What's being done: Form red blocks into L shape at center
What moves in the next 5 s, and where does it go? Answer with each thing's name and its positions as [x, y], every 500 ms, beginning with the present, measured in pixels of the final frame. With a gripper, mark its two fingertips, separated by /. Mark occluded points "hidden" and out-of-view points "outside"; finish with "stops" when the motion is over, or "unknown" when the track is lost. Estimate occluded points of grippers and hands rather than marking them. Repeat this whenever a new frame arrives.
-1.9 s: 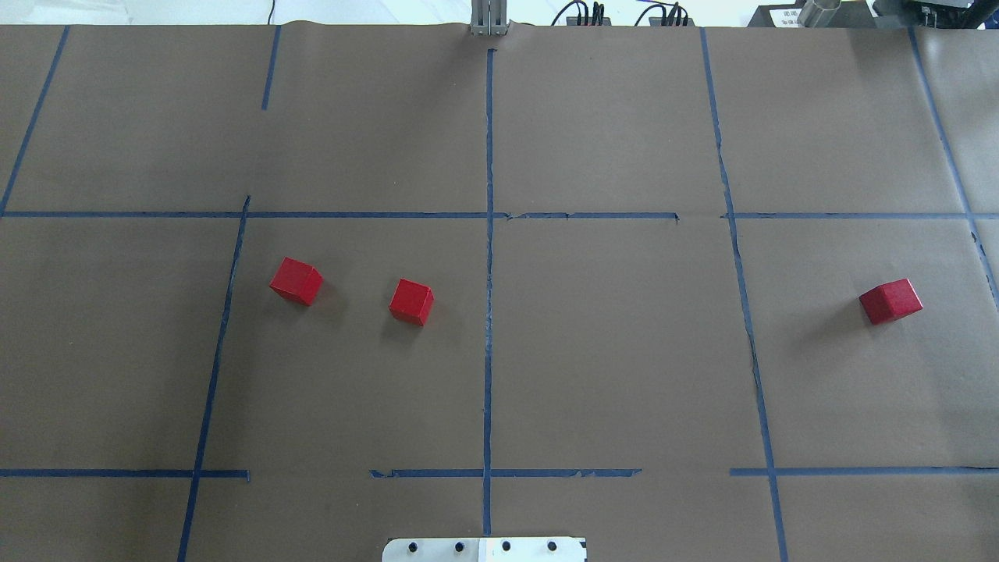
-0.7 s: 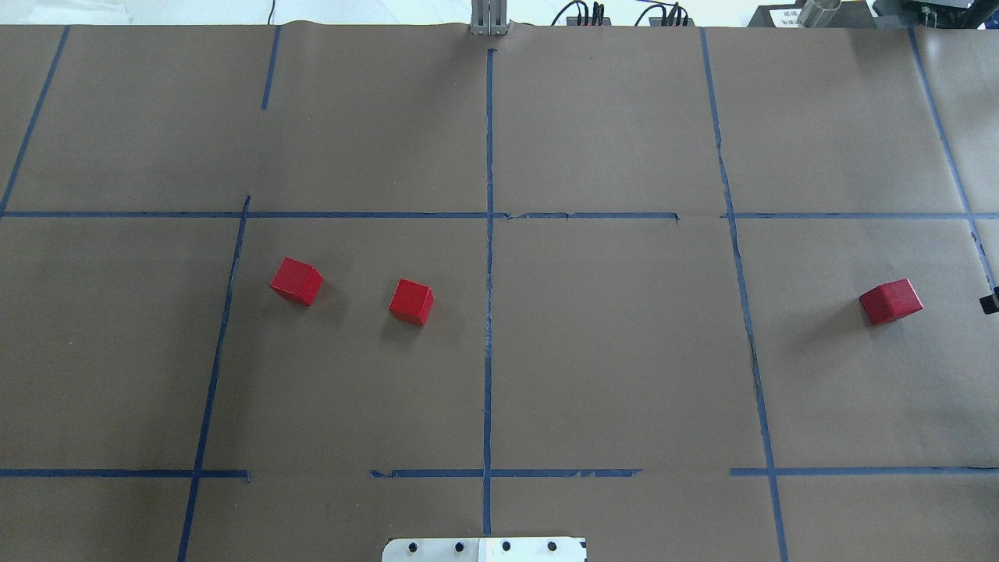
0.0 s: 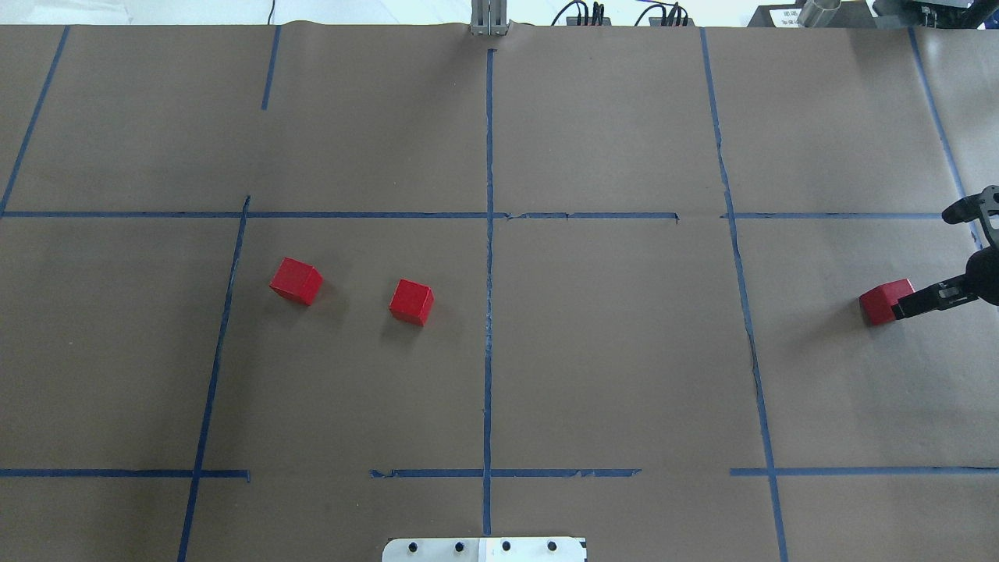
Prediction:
red block: [890, 301] [890, 301] [890, 301] [881, 295] [772, 280] [596, 291] [506, 317] [492, 329] stops
robot's right gripper: [891, 314]/[941, 300] [868, 316]/[916, 301] [859, 317]/[905, 304] [853, 307]/[880, 299] [750, 288]/[779, 283] [576, 295]/[609, 297] [482, 320]/[516, 325] [471, 332]/[504, 337] [468, 335]/[501, 338] stops

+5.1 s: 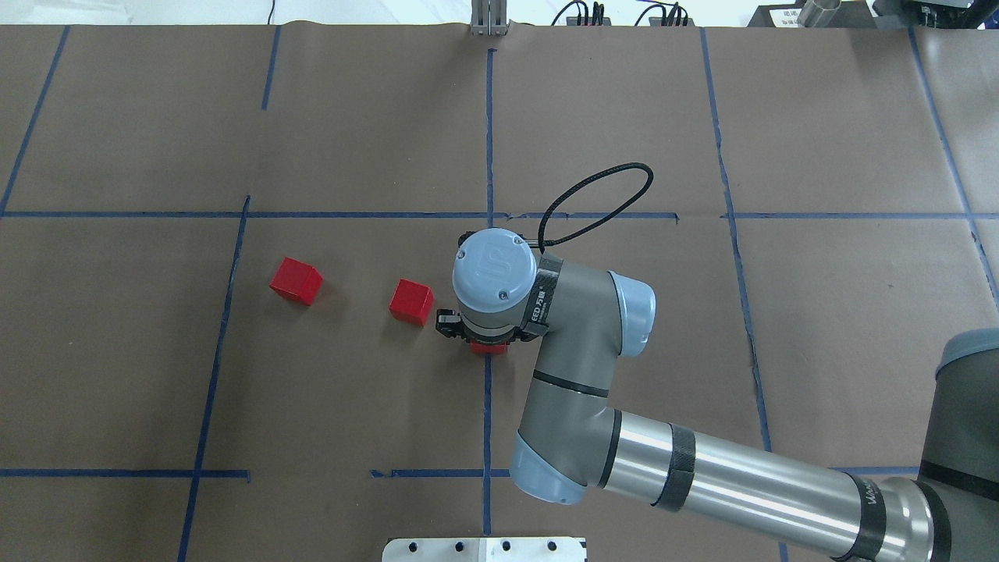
robot's left gripper: outside outside outside outside outside outside outside outside [127, 199]/[181, 219] [281, 260]/[341, 276] [342, 280]/[402, 291]
robot's right gripper: [466, 339]/[500, 341] [455, 339]/[511, 342] [453, 329]/[512, 332] [458, 311]/[521, 313] [481, 263]/[545, 267] [620, 182]/[683, 178] [851, 190]/[908, 171] outside outside outside outside

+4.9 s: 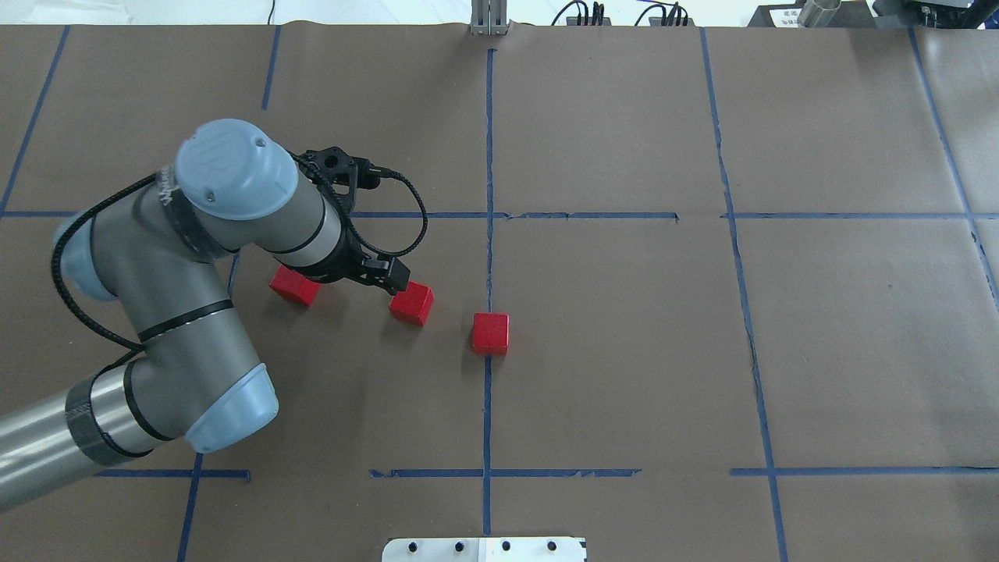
red block: [412, 301] [412, 301] [412, 301] [412, 301] [421, 297] [455, 285] [483, 288] [493, 298] stops
robot's left gripper: [332, 277]/[393, 289] [360, 285]/[419, 293] [374, 295]/[431, 303] [389, 299]/[438, 305] [405, 298]/[438, 302] [439, 286]/[473, 286] [470, 286]/[503, 285] [477, 301]/[510, 299] [476, 303]/[509, 302] stops

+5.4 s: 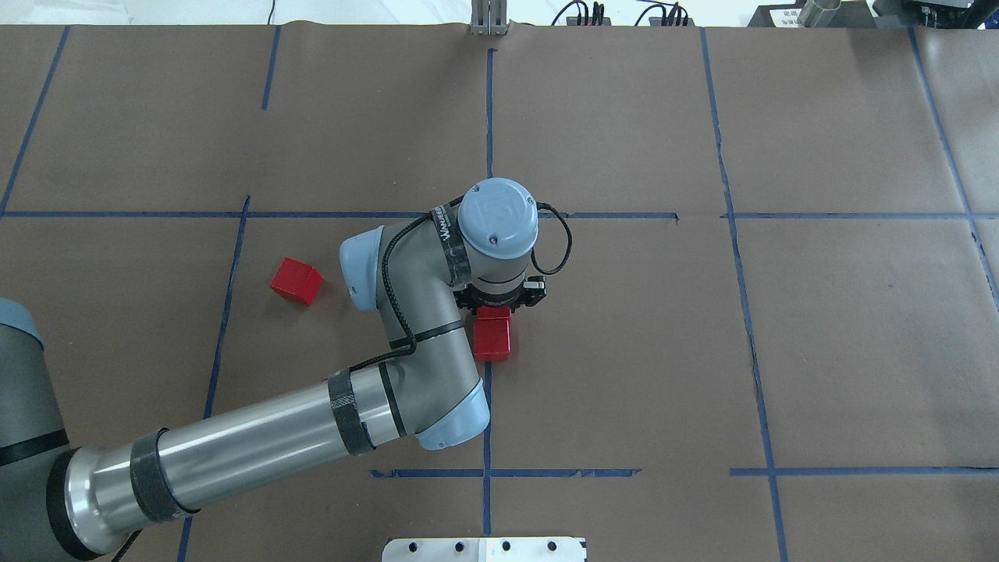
robot's left gripper: [477, 310]/[510, 309] [475, 310]/[509, 308] [474, 309]/[508, 308] [464, 306]/[520, 305] [458, 273]/[517, 271] [364, 234]/[424, 239] [288, 232]/[344, 246] [268, 245]/[323, 259] [268, 251]/[322, 266] [276, 267]/[330, 282] [276, 273]/[329, 288]

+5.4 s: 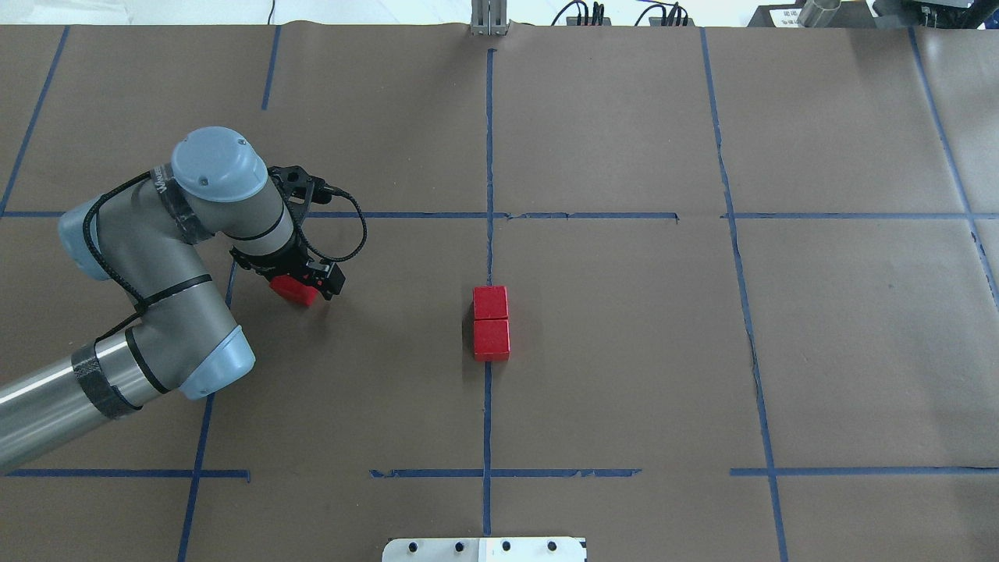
red block: [297, 281] [304, 283] [304, 261] [350, 247] [405, 259] [443, 286] [452, 302] stops
robot's left gripper: [279, 282]/[329, 296] [288, 282]/[325, 293] [291, 266]/[327, 266] [340, 264]/[368, 240] [404, 272]/[412, 238] [445, 301]/[448, 268] [454, 324]/[455, 291] stops

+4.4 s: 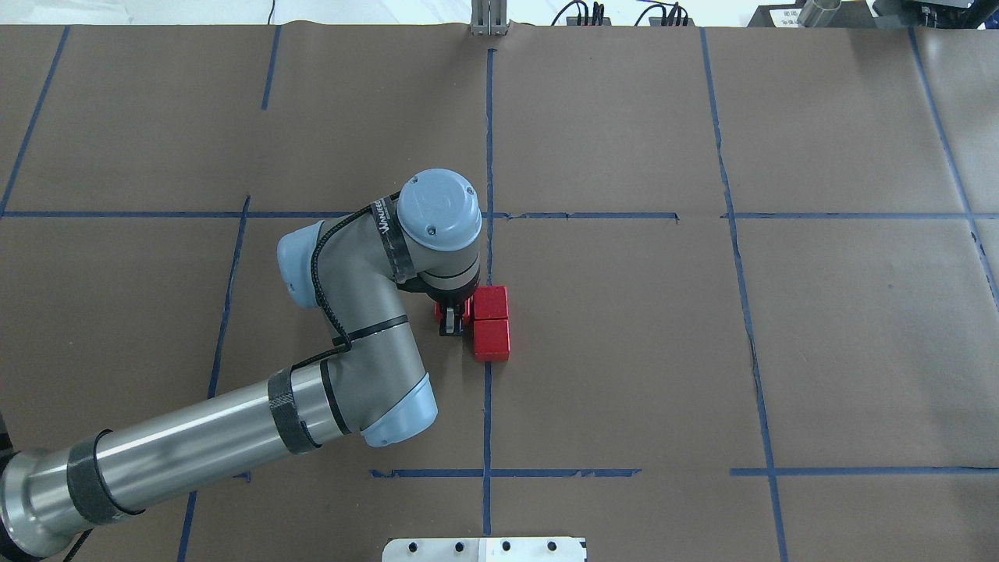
robot's left gripper: [455, 324]/[456, 292] [455, 324]/[456, 291] [455, 324]/[456, 292] [455, 325]/[457, 292] [456, 330]/[460, 285] [453, 329]/[460, 275] [424, 328]/[441, 271] [349, 304]/[390, 252] [227, 280]/[292, 250] [69, 236]/[138, 243] outside

